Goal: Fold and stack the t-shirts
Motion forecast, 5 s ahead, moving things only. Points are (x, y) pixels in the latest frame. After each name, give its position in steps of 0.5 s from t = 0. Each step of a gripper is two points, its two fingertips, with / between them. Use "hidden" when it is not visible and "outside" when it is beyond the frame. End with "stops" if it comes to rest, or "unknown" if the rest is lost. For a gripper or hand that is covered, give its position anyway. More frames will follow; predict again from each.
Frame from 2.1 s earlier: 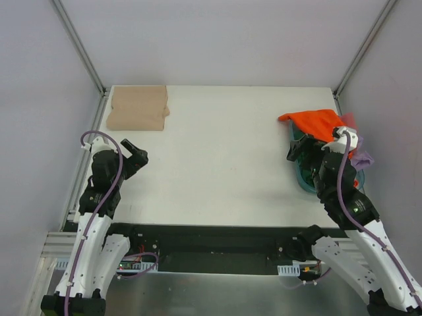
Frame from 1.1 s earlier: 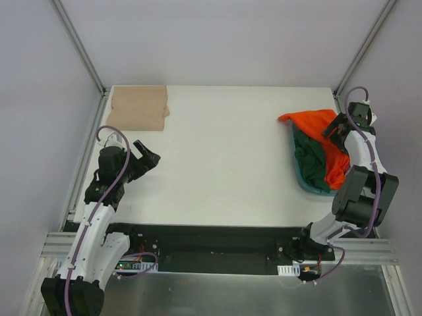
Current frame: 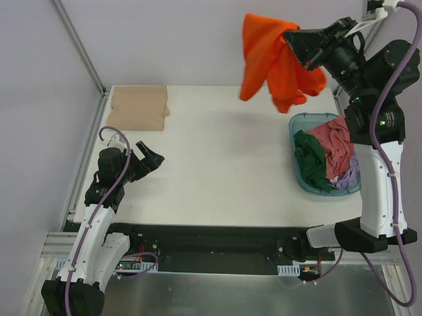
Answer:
orange t-shirt: (279, 62) (212, 166) (217, 175) (217, 175) (220, 173) (221, 172) (221, 171) (221, 171) (222, 170) (227, 171) (234, 175)
robot's left gripper: (145, 166)/(162, 156) (146, 172)/(162, 160) (148, 183)/(164, 169) (144, 184)/(161, 170) (143, 185)/(160, 171) (143, 185)/(160, 171) (144, 185)/(161, 171) (144, 185)/(161, 171) (144, 184)/(162, 171) (147, 184)/(164, 171) (174, 178)/(191, 170)
robot's right gripper: (287, 32)/(287, 32) (243, 121)/(251, 119) (217, 167)/(234, 154) (178, 189)/(192, 172) (186, 182)/(195, 173) (187, 177)/(194, 171) (182, 170)/(190, 165) (181, 176)/(191, 170) (189, 176)/(196, 172) (200, 171)/(200, 171) (250, 177)/(250, 177)

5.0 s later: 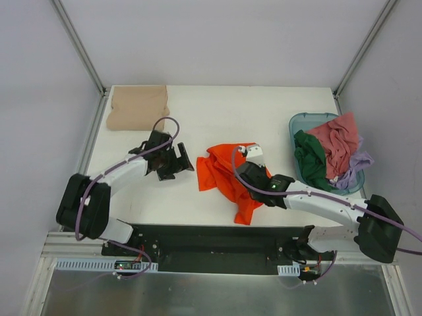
orange t-shirt: (235, 176) (239, 177) (228, 180) (211, 179) (198, 151) (188, 165) (193, 181) (197, 188) (194, 195) (194, 195) (205, 188)
robot's left gripper: (176, 176)/(193, 169) (203, 176)/(211, 174) (176, 163)/(176, 163) (146, 158)/(147, 158) (135, 114)/(136, 114) (62, 108)/(62, 108) (116, 70)/(117, 70) (161, 123)/(183, 122) (150, 152)/(173, 148) (153, 163)/(174, 157) (165, 153)/(185, 147)
robot's right gripper: (254, 178)/(254, 178) (262, 180)/(262, 180) (271, 177)/(271, 177) (275, 177)/(275, 177) (279, 130)/(279, 130) (322, 146)/(322, 146) (306, 104)/(306, 104) (267, 134)/(289, 134) (233, 152)/(255, 148) (230, 161)/(250, 158) (252, 153)/(272, 155)

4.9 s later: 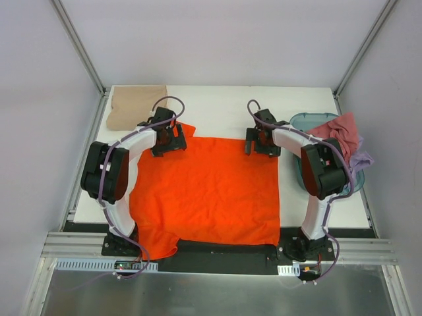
orange t-shirt: (205, 188) (208, 187) (210, 186) (210, 186) (210, 183) (211, 166) (216, 156) stops
robot's left gripper: (164, 154)/(184, 148) (174, 136)/(194, 131) (181, 125)/(200, 120) (177, 133)/(197, 129) (175, 154)/(196, 151) (182, 130)/(201, 125) (188, 123)/(206, 118) (185, 132)/(205, 127) (152, 203)/(174, 196) (165, 214)/(168, 212) (171, 217)/(171, 217)
robot's right gripper: (250, 154)/(270, 156) (262, 148)/(282, 150) (253, 150)/(273, 149) (247, 164)/(269, 162) (250, 169)/(271, 168) (251, 152)/(271, 151) (256, 139)/(276, 138) (252, 144)/(273, 141) (259, 178)/(281, 176) (261, 184)/(283, 183) (272, 189)/(294, 194)

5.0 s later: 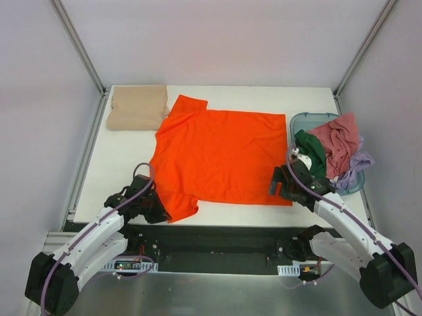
orange t-shirt: (217, 158) (217, 159) (217, 159) (219, 157) (220, 150) (218, 143) (218, 141) (218, 141) (218, 141) (217, 145) (214, 159)
robot's left gripper: (171, 218)/(171, 217) (170, 221)/(170, 220) (170, 219)/(170, 219) (174, 207)/(174, 207) (181, 170)/(181, 170) (179, 149)/(180, 149) (178, 141)/(178, 141) (168, 142)/(185, 131) (167, 156)/(184, 144) (160, 170)/(178, 158) (150, 196)/(167, 182)
robot's right gripper: (273, 190)/(295, 195) (280, 198)/(298, 208) (282, 199)/(291, 205) (285, 200)/(285, 200) (285, 176)/(285, 176) (286, 160)/(286, 160) (286, 154)/(286, 154) (277, 145)/(285, 148) (252, 148)/(273, 151) (251, 164)/(271, 166) (250, 187)/(269, 189)

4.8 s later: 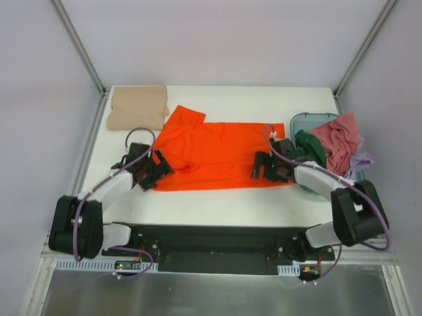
orange t-shirt: (216, 153) (210, 170) (210, 171) (210, 171) (210, 171) (210, 171) (210, 171) (209, 171) (208, 171) (212, 176) (207, 183)
robot's left gripper: (155, 185)/(172, 172) (148, 198)/(165, 184) (150, 192)/(167, 178) (149, 197)/(165, 183) (148, 198)/(164, 184) (147, 198)/(163, 184) (147, 199)/(163, 185) (147, 200)/(163, 186) (152, 185)/(168, 171) (148, 196)/(165, 181) (136, 207)/(153, 190)
robot's right gripper: (252, 176)/(272, 179) (234, 197)/(250, 186) (185, 196)/(183, 174) (182, 196)/(179, 183) (178, 184)/(178, 184) (189, 173)/(190, 173) (199, 162)/(204, 158) (228, 173)/(249, 167) (246, 182)/(267, 184) (258, 193)/(279, 197) (253, 198)/(274, 200)

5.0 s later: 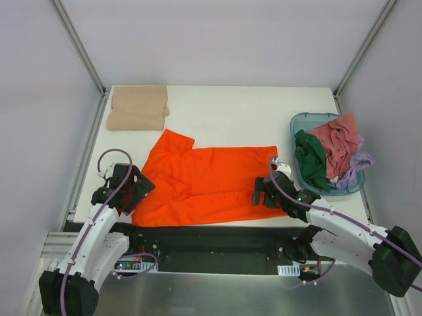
orange t-shirt: (206, 184) (206, 184) (206, 184) (206, 184) (206, 184) (206, 184) (206, 185) (206, 185) (206, 185) (207, 187) (209, 194)
robot's left gripper: (135, 205)/(152, 188) (146, 146)/(164, 133) (167, 128)/(177, 124) (165, 134)/(173, 132) (169, 133)/(169, 133) (168, 134)/(169, 134) (167, 137)/(168, 137) (165, 138)/(166, 138) (165, 140)/(166, 140) (162, 157)/(162, 157) (158, 175)/(159, 175)
robot's right gripper: (253, 197)/(274, 199) (262, 157)/(285, 161) (262, 152)/(284, 156) (259, 155)/(281, 159) (259, 149)/(281, 151) (260, 138)/(280, 140) (269, 143)/(278, 146) (272, 145)/(272, 145) (272, 144)/(272, 144) (271, 152)/(271, 152) (279, 157)/(279, 157)

